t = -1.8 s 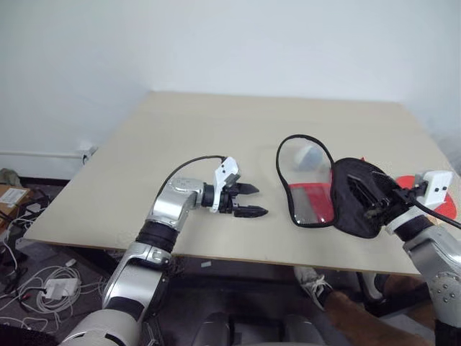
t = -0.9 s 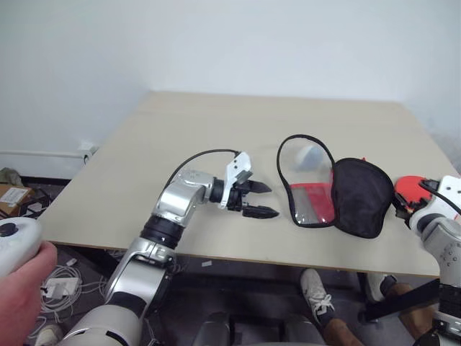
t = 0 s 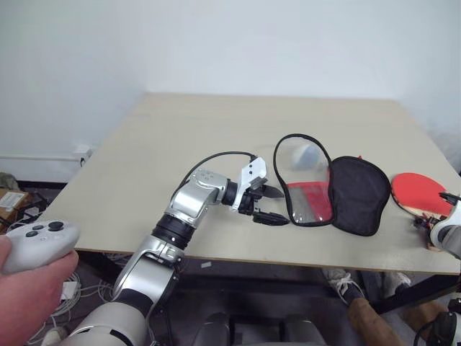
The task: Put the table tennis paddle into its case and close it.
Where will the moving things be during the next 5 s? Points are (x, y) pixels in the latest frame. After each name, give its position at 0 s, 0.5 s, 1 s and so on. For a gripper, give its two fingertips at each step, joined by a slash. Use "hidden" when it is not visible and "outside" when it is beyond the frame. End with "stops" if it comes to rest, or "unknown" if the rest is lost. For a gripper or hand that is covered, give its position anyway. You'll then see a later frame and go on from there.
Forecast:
red table tennis paddle: (424, 203) (404, 198) (385, 192) (370, 188) (363, 187) (356, 187) (357, 187) (362, 189) stops
red and black paddle case: (333, 190) (334, 189) (334, 188) (335, 187) (333, 186) (332, 185) (333, 186) (344, 186) (356, 184) stops
left gripper: (290, 221)/(285, 196) (292, 220)/(288, 195) (295, 219)/(290, 194) (297, 218)/(293, 192) (296, 214)/(290, 190) (294, 211)/(287, 187) (277, 201)/(266, 182) (309, 201)/(296, 181) (344, 208)/(331, 187) (347, 204)/(333, 185) (336, 199)/(322, 179)
right gripper: (416, 219)/(441, 216) (395, 213)/(416, 211) (374, 207)/(391, 206) (358, 203)/(371, 202) (352, 192)/(370, 193) (346, 182)/(370, 184) (346, 150)/(379, 156) (394, 129)/(428, 146) (444, 128)/(460, 151) (453, 128)/(460, 151) (436, 129)/(451, 150)

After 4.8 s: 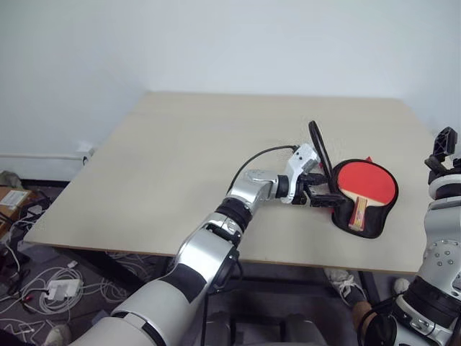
red and black paddle case: (353, 185) (356, 185) (358, 185) (349, 187) (340, 187) (348, 186) (355, 185) (369, 187) (369, 190) (363, 196) (364, 196)
left gripper: (346, 200)/(331, 180) (322, 199)/(309, 178) (299, 198)/(287, 177) (280, 196)/(270, 176) (253, 181)/(242, 164) (255, 186)/(244, 169) (257, 191)/(246, 173) (261, 192)/(249, 174) (263, 193)/(252, 175) stops
right gripper: (449, 128)/(460, 151) (417, 129)/(436, 148) (384, 130)/(411, 146) (351, 130)/(379, 139) (294, 175)/(319, 165) (307, 175)/(327, 167) (320, 175)/(336, 169) (365, 170)/(385, 166) (385, 179)/(411, 177) (371, 183)/(397, 181) (357, 186)/(382, 184)

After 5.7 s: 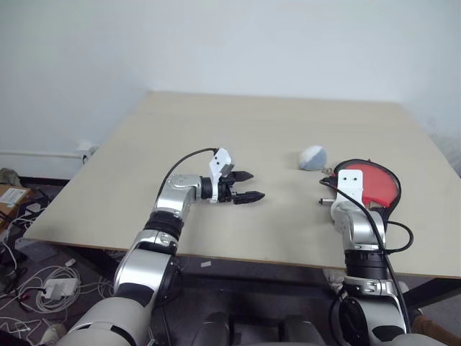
red table tennis paddle: (367, 192) (361, 190) (313, 199) (284, 217) (279, 221) (277, 223) (277, 223) (277, 224) (275, 223) (277, 223) (287, 224)
red and black paddle case: (366, 197) (361, 195) (313, 203) (287, 223) (284, 228) (282, 231) (283, 232) (281, 232) (279, 230) (281, 231) (288, 232)
blue and white plush keychain: (313, 158) (310, 157) (278, 164) (230, 193) (228, 194) (228, 193) (228, 191) (227, 184) (230, 174) (248, 160) (286, 166)
left gripper: (265, 195)/(254, 176) (264, 194)/(253, 175) (266, 185)/(254, 167) (265, 185)/(254, 167) (257, 179)/(245, 161) (246, 182)/(234, 164) (236, 197)/(225, 181) (237, 196)/(228, 185) (236, 180)/(232, 176) (255, 168)/(251, 163) (292, 175)/(288, 170)
right gripper: (339, 190)/(362, 188) (341, 191)/(353, 187) (297, 213)/(308, 206) (278, 236)/(290, 230) (278, 210)/(293, 203) (271, 194)/(289, 188) (261, 196)/(279, 191) (262, 203)/(278, 197) (265, 209)/(278, 202) (271, 209)/(283, 202) (283, 206)/(295, 199)

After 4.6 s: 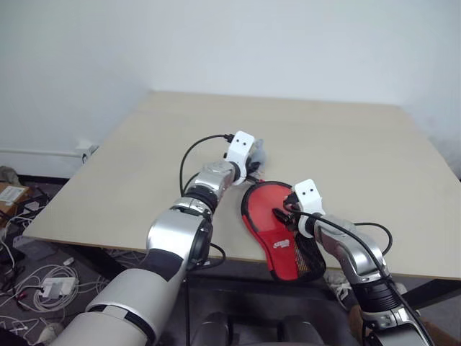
red table tennis paddle: (278, 223) (289, 225) (290, 225) (291, 225) (291, 225) (291, 225) (291, 225) (294, 224) (296, 225) (301, 227) (303, 228)
red and black paddle case: (282, 231) (290, 233) (290, 233) (291, 233) (291, 233) (291, 233) (291, 233) (294, 232) (296, 232) (300, 234) (303, 236)
blue and white plush keychain: (253, 157) (294, 168) (293, 177) (291, 186) (287, 190) (284, 191) (286, 190) (313, 185) (346, 204) (362, 256) (348, 290)
left gripper: (260, 165)/(256, 160) (300, 178)/(296, 173) (290, 188)/(287, 178) (281, 198)/(277, 183) (287, 217)/(283, 199) (297, 233)/(292, 212) (296, 231)/(290, 211) (297, 229)/(290, 209) (297, 228)/(291, 208) stops
right gripper: (272, 209)/(285, 203) (286, 205)/(297, 198) (295, 198)/(313, 193) (304, 192)/(328, 187) (296, 187)/(321, 183) (282, 187)/(302, 184) (289, 187)/(299, 186) (320, 181)/(325, 182) (354, 200)/(359, 197) (371, 254)/(379, 249) (355, 292)/(362, 285)

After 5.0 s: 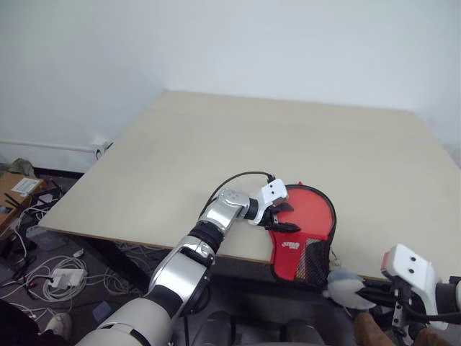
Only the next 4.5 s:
red table tennis paddle: (303, 228) (303, 228) (301, 228) (301, 228) (301, 228) (301, 228) (296, 225) (291, 223) (299, 208) (337, 190)
red and black paddle case: (303, 236) (303, 236) (300, 236) (300, 236) (300, 236) (300, 236) (296, 233) (291, 230) (299, 214) (333, 195)
blue and white plush keychain: (348, 290) (337, 337) (319, 331) (315, 298) (314, 293) (311, 295) (310, 298) (308, 301) (311, 295) (323, 257)
left gripper: (301, 229)/(294, 209) (300, 228)/(293, 209) (299, 228)/(292, 209) (293, 227)/(287, 208) (284, 222)/(277, 205) (276, 218)/(269, 203) (271, 216)/(263, 202) (266, 215)/(258, 201) stops
right gripper: (355, 292)/(362, 285) (347, 338)/(354, 333) (325, 344)/(332, 331) (309, 324)/(319, 282) (329, 252)/(349, 234) (343, 195)/(370, 197) (330, 196)/(350, 198) (317, 197)/(329, 200) (322, 186)/(329, 189) (359, 173)/(365, 177)

